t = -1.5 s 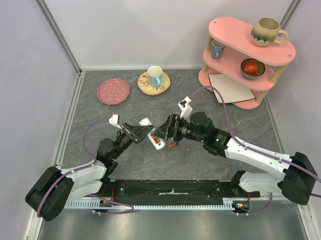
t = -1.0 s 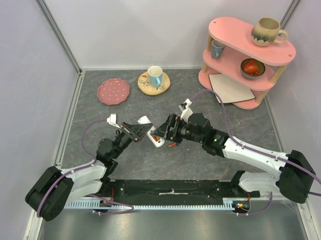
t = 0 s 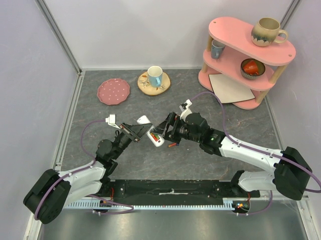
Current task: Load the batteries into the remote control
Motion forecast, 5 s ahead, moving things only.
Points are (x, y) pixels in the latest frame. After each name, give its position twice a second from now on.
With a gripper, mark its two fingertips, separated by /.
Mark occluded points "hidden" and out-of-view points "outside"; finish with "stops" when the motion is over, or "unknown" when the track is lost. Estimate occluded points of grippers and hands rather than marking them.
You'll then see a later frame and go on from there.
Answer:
white remote control: (150, 131) (151, 131) (151, 131) (151, 131) (152, 131) (152, 130) (152, 130) (153, 130) (155, 131) (157, 133) (157, 134)
robot's left gripper: (151, 124)/(151, 123) (151, 124)/(151, 123) (151, 124)/(151, 123) (151, 123)/(151, 123) (151, 123)/(152, 122) (152, 123)/(152, 122) (152, 122)/(153, 121) (153, 122)/(153, 121) (154, 124)/(155, 123) (158, 126)/(158, 125) (160, 126)/(159, 125)
robot's right gripper: (152, 131)/(161, 136) (152, 131)/(161, 136) (152, 132)/(161, 137) (152, 132)/(160, 137) (152, 132)/(160, 137) (153, 132)/(160, 137) (153, 132)/(160, 137) (152, 132)/(162, 135) (152, 133)/(163, 130) (158, 137)/(167, 132) (158, 139)/(163, 136)

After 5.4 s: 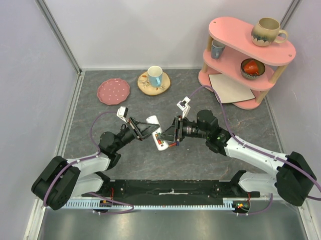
white remote control: (157, 133) (157, 134) (157, 135) (154, 139) (153, 142) stops
red-orange battery: (159, 140) (158, 141) (157, 142) (154, 146) (154, 148) stops
green and orange battery: (160, 139) (160, 140) (160, 141) (157, 145) (156, 147) stops
robot's left gripper: (160, 126)/(159, 125) (160, 126)/(159, 125) (159, 128)/(159, 128) (154, 135)/(155, 135) stops
robot's right gripper: (157, 137)/(160, 136) (157, 137)/(163, 135) (176, 112)/(190, 110) (199, 131)/(210, 130) (198, 132)/(208, 131) (198, 133)/(205, 132) (199, 132)/(204, 131) stops

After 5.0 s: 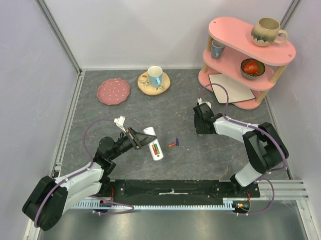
white remote control: (153, 143) (154, 143) (155, 141) (156, 136) (155, 134) stops
white battery cover: (200, 130) (199, 131) (191, 127) (177, 137) (167, 139) (163, 138) (159, 137) stops
red-orange battery: (154, 149) (154, 149) (156, 147) (157, 141) (157, 139) (156, 139) (155, 139) (155, 139) hidden hidden hidden
green and orange battery: (156, 149) (157, 148) (158, 146) (160, 140) (159, 138) (158, 138) (157, 137) hidden hidden hidden hidden
robot's left gripper: (155, 137)/(156, 136) (155, 137)/(156, 136) (157, 134)/(158, 134) (157, 129)/(158, 128) (154, 125)/(155, 124) stops
robot's right gripper: (197, 132)/(203, 132) (198, 134)/(202, 134) (189, 130)/(193, 129) (179, 141)/(182, 139) (166, 144)/(169, 141) (162, 142)/(166, 139) (160, 139)/(163, 137) stops

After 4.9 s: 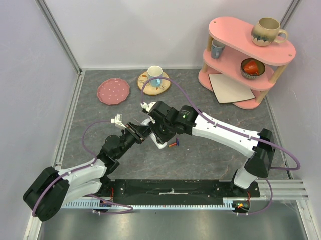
white remote control: (154, 134) (154, 134) (155, 135) (156, 136) (158, 137) stops
white battery cover: (157, 139) (158, 139) (158, 140) (160, 141) stops
robot's left gripper: (155, 127)/(156, 126) (155, 128)/(156, 126) (156, 128)/(156, 127) (157, 130)/(158, 128) (159, 130)/(160, 129) (160, 131)/(161, 130) (161, 131)/(162, 130) stops
robot's right gripper: (159, 140)/(162, 138) (159, 140)/(163, 138) (158, 140)/(165, 135) (156, 136)/(165, 130) (165, 138)/(177, 131) (165, 142)/(172, 136) (162, 147)/(168, 143) (161, 147)/(164, 145) (161, 147)/(162, 146) (159, 145)/(162, 144) (159, 144)/(160, 144)

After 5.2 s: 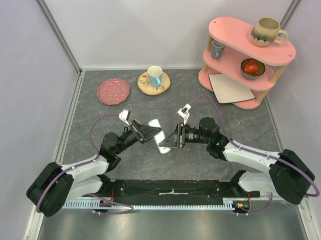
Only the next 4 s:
white remote control: (159, 136) (173, 118) (202, 115) (201, 118) (201, 123) (199, 125) stops
white battery cover: (161, 142) (175, 123) hidden hidden hidden hidden hidden hidden hidden
robot's left gripper: (161, 129)/(161, 128) (151, 125)/(152, 120) (143, 132)/(145, 128) (145, 140)/(147, 136) (145, 142)/(148, 138) (145, 142)/(148, 138) (145, 143)/(148, 138) (142, 142)/(150, 137) (129, 133)/(141, 125)
robot's right gripper: (160, 145)/(160, 144) (165, 137)/(167, 136) (210, 122)/(212, 121) (211, 128)/(213, 126) (205, 129)/(208, 127) (201, 132)/(206, 128) (193, 135)/(202, 130) (192, 124)/(208, 120) (195, 131)/(211, 129)

